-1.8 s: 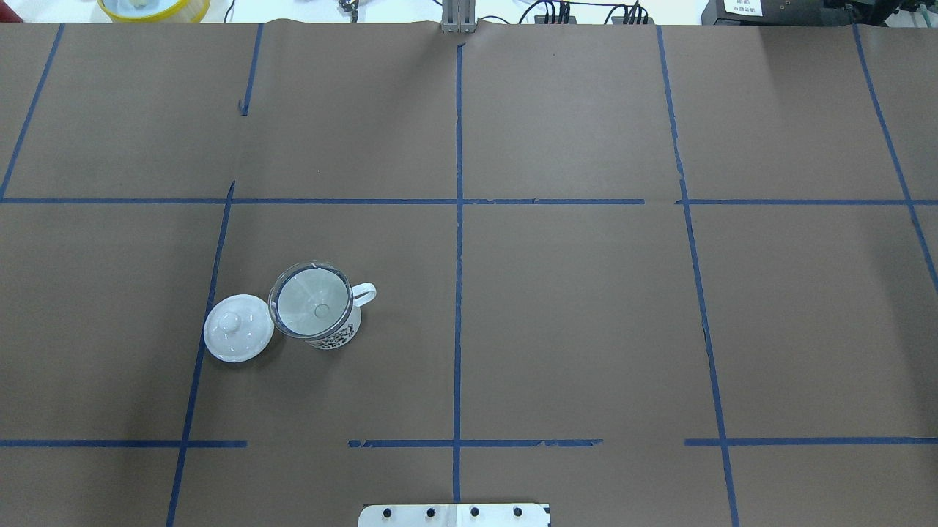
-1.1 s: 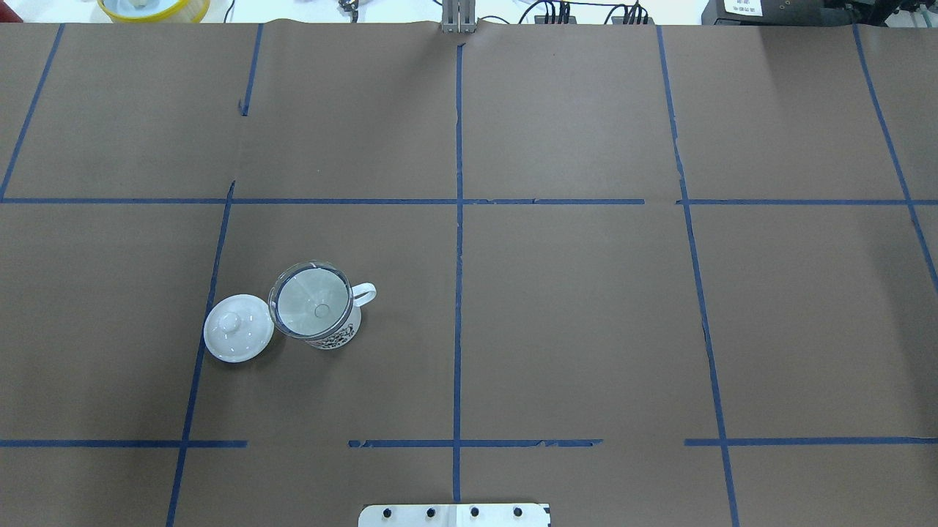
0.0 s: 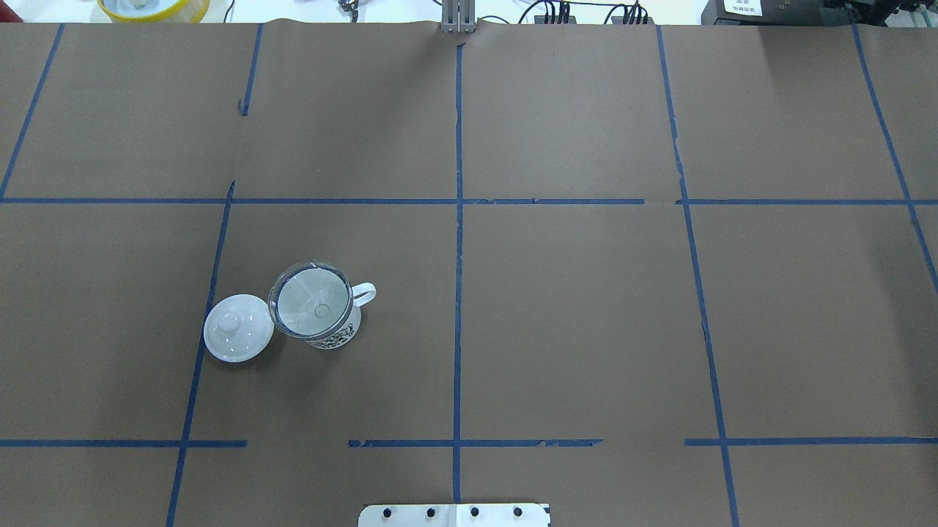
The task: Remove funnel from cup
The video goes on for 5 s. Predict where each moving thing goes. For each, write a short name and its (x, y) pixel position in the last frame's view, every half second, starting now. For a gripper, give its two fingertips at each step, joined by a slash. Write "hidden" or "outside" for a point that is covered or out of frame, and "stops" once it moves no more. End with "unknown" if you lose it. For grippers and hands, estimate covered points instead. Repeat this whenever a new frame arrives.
clear funnel: (311, 303) (311, 303) (311, 303) (311, 303) (311, 303) (309, 303) (308, 303) (297, 298) (274, 267) (302, 181) (301, 139)
robot's left gripper: outside (92, 155)/(150, 156) (247, 226)/(307, 216) (313, 266)/(371, 256) (337, 275)/(369, 270) (339, 277)/(364, 273) (336, 281)/(359, 278) (335, 282)/(338, 282) (315, 250)/(318, 250) (326, 150)/(328, 148) (309, 105)/(310, 103)

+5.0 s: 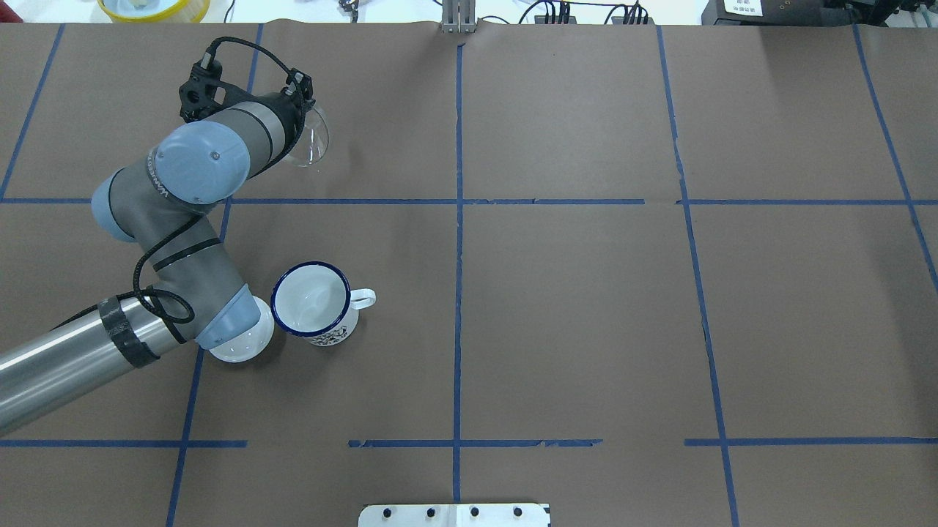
robot's left gripper: (307, 103)/(308, 101) (298, 96)/(298, 94) (291, 105)/(298, 84) (273, 116)/(312, 83) (207, 150)/(264, 153) (149, 210)/(206, 222) (176, 264)/(232, 274) (194, 295)/(248, 304) (204, 304)/(249, 312) (209, 312)/(253, 321) (213, 315)/(252, 323)

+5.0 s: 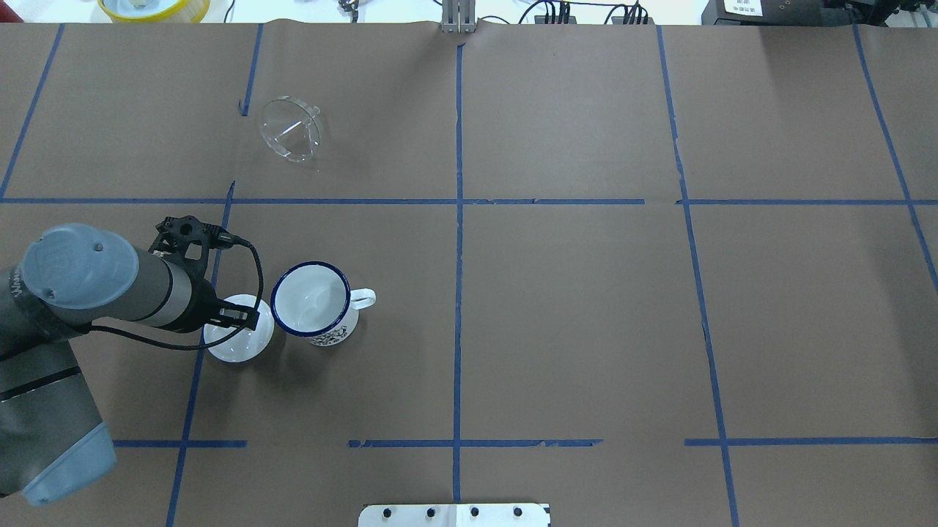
white lid: (237, 328) (238, 324) (220, 301) (221, 280) (288, 270) (314, 295) (315, 297) (311, 297) stops
robot's left gripper: (213, 315)/(252, 323) (224, 316)/(244, 320) (204, 295)/(225, 299) (194, 264)/(218, 267) (269, 255)/(294, 256) (296, 279)/(320, 279) (296, 281)/(320, 282) (292, 281)/(315, 282) stops

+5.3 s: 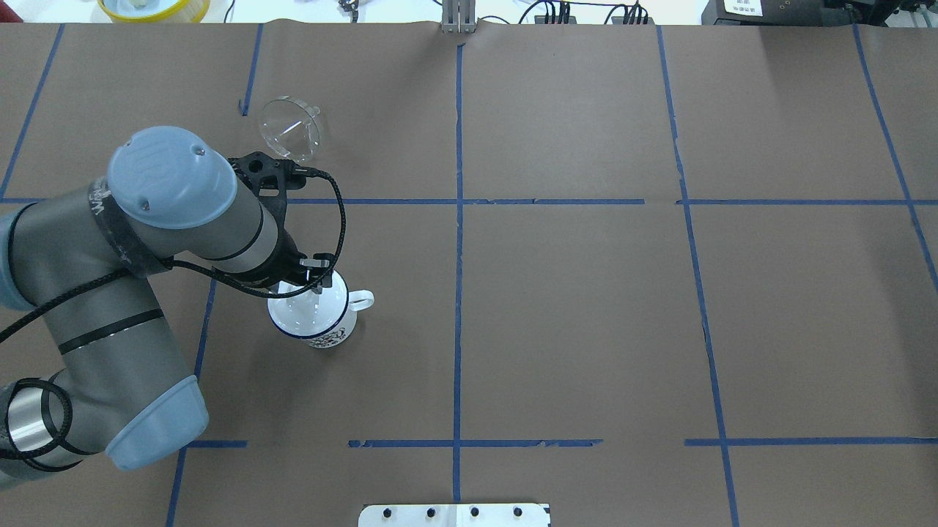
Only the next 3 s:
robot's left gripper: (281, 285)/(315, 286) (255, 269)/(319, 275) (99, 185)/(159, 204) outside outside outside outside

